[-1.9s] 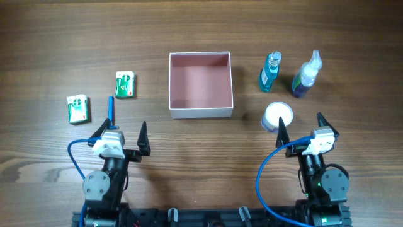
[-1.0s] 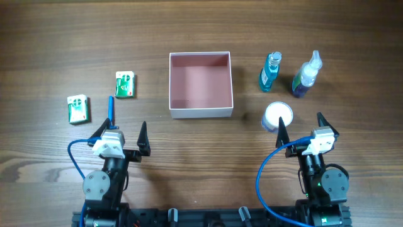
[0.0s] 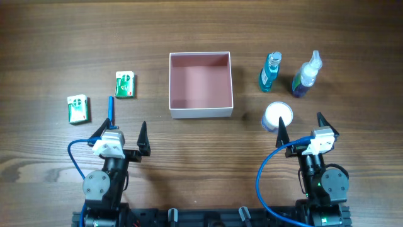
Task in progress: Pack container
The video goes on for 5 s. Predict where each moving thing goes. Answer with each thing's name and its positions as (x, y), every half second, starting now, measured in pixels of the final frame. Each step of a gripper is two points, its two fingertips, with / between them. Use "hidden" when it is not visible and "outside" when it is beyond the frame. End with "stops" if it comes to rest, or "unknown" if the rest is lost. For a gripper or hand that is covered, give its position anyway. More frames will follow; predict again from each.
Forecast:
robot's left gripper: (109, 119)/(143, 123) (109, 119)/(143, 123) (109, 119)/(143, 123) (111, 126)/(142, 124) (101, 123)/(135, 115) (111, 119)/(143, 111) stops
robot's right gripper: (282, 118)/(317, 114) (282, 118)/(317, 114) (282, 118)/(316, 114) (278, 113)/(310, 110) (279, 95)/(313, 93) (278, 66)/(311, 65) (267, 58)/(297, 58) (255, 64)/(283, 63) (257, 64)/(285, 64) (260, 65)/(282, 65) (263, 65)/(279, 65)

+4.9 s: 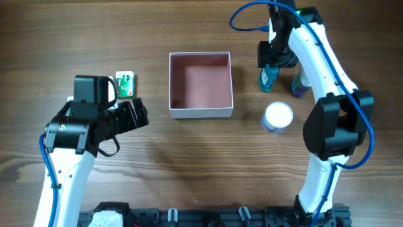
teal mouthwash bottle: (269, 73) (269, 73) (269, 73) (269, 73) (259, 48) (209, 55) (194, 66) (191, 70) stops
robot's right gripper: (262, 65)/(279, 65) (265, 65)/(277, 65) (266, 65)/(276, 65) (266, 65)/(276, 65) (263, 40)/(275, 40) (200, 44)/(212, 44) (190, 63)/(201, 63) (190, 68)/(200, 68) (185, 67)/(204, 68) stops

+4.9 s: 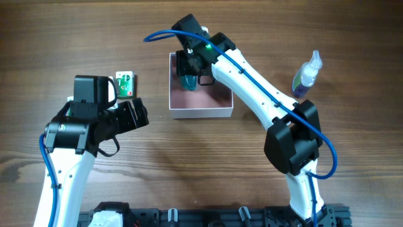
robot's right gripper: (182, 67)/(203, 66) (182, 69)/(204, 67) (214, 54)/(249, 50) (315, 45)/(351, 54) (298, 65)/(329, 71) (301, 66)/(324, 70) (302, 66)/(322, 70) (301, 67)/(321, 71) (302, 70)/(318, 72) stops

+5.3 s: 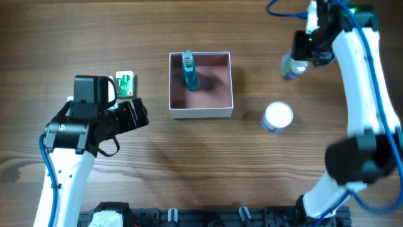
clear pump bottle with purple liquid: (296, 61) (249, 59) (213, 72) (210, 73) stops
robot's right gripper: (292, 52)/(304, 53) (221, 55)/(233, 53) (207, 66)/(218, 65) (206, 66)/(217, 66) (201, 64)/(219, 64) (201, 67)/(222, 66) (203, 63)/(225, 62) (262, 55)/(297, 66) (275, 90)/(305, 103) (266, 109)/(294, 121) (266, 112)/(293, 124)

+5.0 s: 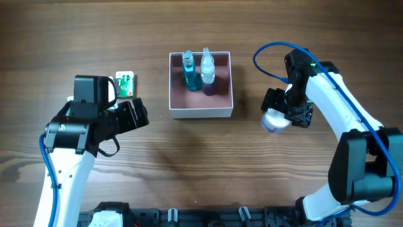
round white cotton swab tub: (277, 117) (277, 117) (277, 117) (280, 100) (229, 84) (222, 91) (220, 95) stops
robot's left gripper: (114, 122)/(145, 112) (114, 122)/(145, 112) (114, 122)/(145, 112) (114, 122)/(145, 112) (114, 122)/(145, 112) (114, 122)/(145, 112) (114, 122)/(145, 112) (114, 122)/(145, 112) (114, 122)/(145, 113) (109, 107)/(141, 96) (95, 71)/(125, 61)
robot's right gripper: (266, 113)/(293, 124) (265, 115)/(289, 126) (267, 115)/(287, 124) (269, 95)/(291, 102) (215, 85)/(238, 79) (209, 95)/(231, 88) (208, 97)/(230, 90) (206, 99)/(232, 90) (214, 72)/(247, 67) (305, 58)/(336, 76) (295, 72)/(326, 85)

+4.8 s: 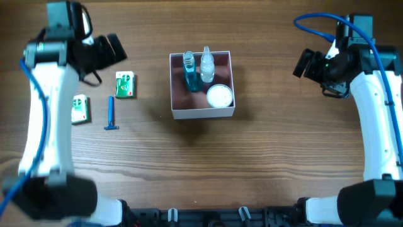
green and white soap box: (125, 84) (125, 84) (125, 84) (122, 85) (123, 85) (127, 84) (171, 74) (183, 89) (184, 93) (186, 95) (194, 99)
robot's left gripper: (90, 66)/(122, 52) (105, 86)/(133, 82) (107, 86)/(134, 85) (111, 88)/(135, 87) (118, 87)/(130, 86) (123, 85)/(135, 85) (166, 72)/(181, 73) (176, 89)/(191, 89) (178, 91)/(192, 91) (175, 94)/(195, 94) (171, 95)/(188, 94)

